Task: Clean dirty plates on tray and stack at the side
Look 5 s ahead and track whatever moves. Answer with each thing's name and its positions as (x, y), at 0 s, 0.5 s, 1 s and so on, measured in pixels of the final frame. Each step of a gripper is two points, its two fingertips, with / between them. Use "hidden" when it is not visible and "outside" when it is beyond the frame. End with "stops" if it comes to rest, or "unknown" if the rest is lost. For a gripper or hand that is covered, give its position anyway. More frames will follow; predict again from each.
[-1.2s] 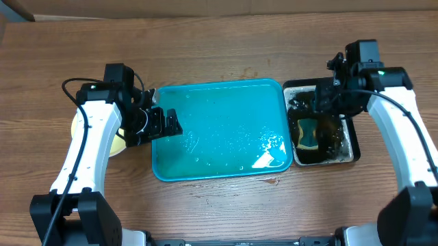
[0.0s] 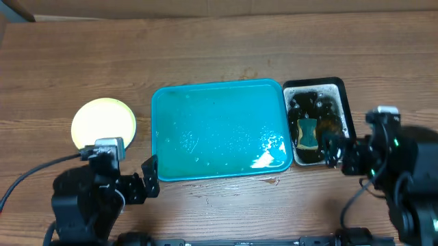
robot's left gripper: (115, 159)/(155, 157) (115, 162)/(155, 160) (115, 162)/(155, 160) (115, 162)/(155, 160) (115, 162)/(155, 160) (115, 162)/(155, 160) (115, 162)/(155, 160) (115, 162)/(155, 160) (122, 160)/(159, 158) (126, 144)/(160, 143) (133, 143)/(168, 146)
robot's right gripper: (324, 137)/(363, 137) (326, 140)/(366, 140) (330, 141)/(371, 141) (335, 147)/(378, 144) (327, 137)/(369, 131) (312, 143)/(349, 135) stops

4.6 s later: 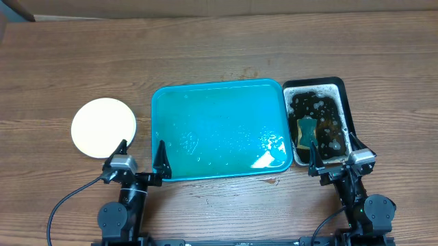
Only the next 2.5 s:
robot's left gripper: (126, 141)/(161, 141) (133, 143)/(169, 146) stops

